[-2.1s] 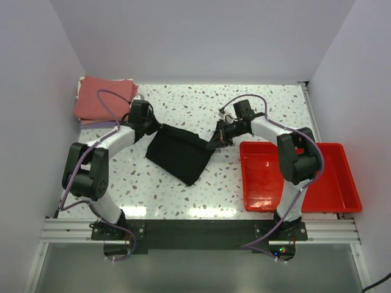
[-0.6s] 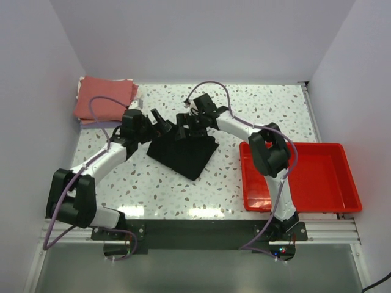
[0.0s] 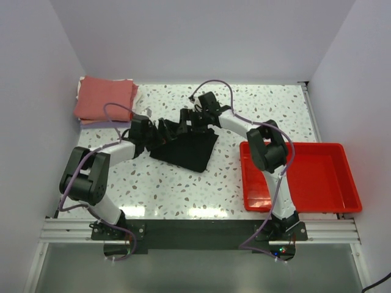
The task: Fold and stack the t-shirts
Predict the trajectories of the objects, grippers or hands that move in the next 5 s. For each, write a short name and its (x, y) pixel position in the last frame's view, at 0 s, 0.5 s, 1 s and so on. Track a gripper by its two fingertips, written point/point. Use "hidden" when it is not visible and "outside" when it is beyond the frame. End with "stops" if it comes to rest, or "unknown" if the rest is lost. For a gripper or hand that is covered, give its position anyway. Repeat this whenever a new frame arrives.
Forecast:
black t-shirt: (185, 147) (180, 152) (180, 152) (180, 152) (180, 152) (180, 152) (180, 152) (180, 152) (183, 152) (180, 146) (165, 126)
robot's left gripper: (161, 144)/(176, 137) (156, 155)/(171, 149) (157, 131)/(173, 124) (159, 130)/(175, 123) (160, 132)/(175, 126) (147, 117)/(164, 110) (141, 149)/(159, 141) (147, 154)/(163, 148) (161, 150)/(166, 149) (162, 146)/(164, 145) (148, 110)/(150, 110)
robot's right gripper: (177, 134)/(192, 134) (182, 130)/(196, 129) (182, 131)/(194, 131) (182, 128)/(194, 131) (187, 130)/(199, 134) (195, 120)/(208, 120) (220, 153)/(236, 151) (225, 155)/(243, 151) (225, 157)/(243, 153) (226, 158)/(244, 154) (229, 156)/(248, 153)

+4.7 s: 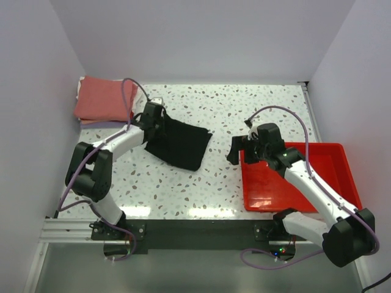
black t-shirt: (178, 143) (156, 118) (138, 107) (129, 97) (127, 86) (126, 84) (121, 86) (114, 90) (109, 94) (107, 96) (106, 96)
robot's left gripper: (159, 132)/(161, 132) (140, 101)/(142, 102) (121, 87)/(123, 88) (118, 78)/(119, 78) (116, 68)/(118, 69) (115, 66)/(117, 66) (109, 65)/(111, 65) (94, 76)/(96, 76) (85, 84)/(87, 85) (74, 89)/(93, 90) (62, 72)/(86, 70)
robot's right gripper: (227, 158)/(246, 155) (229, 157)/(248, 154) (229, 158)/(248, 156) (229, 161)/(248, 159) (229, 161)/(248, 159) (228, 162)/(247, 160) (228, 162)/(247, 160) (231, 160)/(250, 158) (234, 160)/(254, 158) stops

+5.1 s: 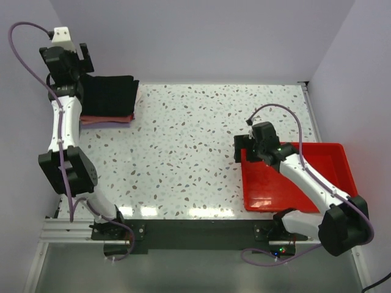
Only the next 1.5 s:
robot's left gripper: (61, 61)/(86, 58) (117, 92)/(138, 85) (126, 157)/(145, 148) (118, 161)/(137, 148)
robot's right gripper: (235, 157)/(255, 154) (232, 154)/(252, 152) (230, 156)/(250, 154) (229, 153)/(247, 152)

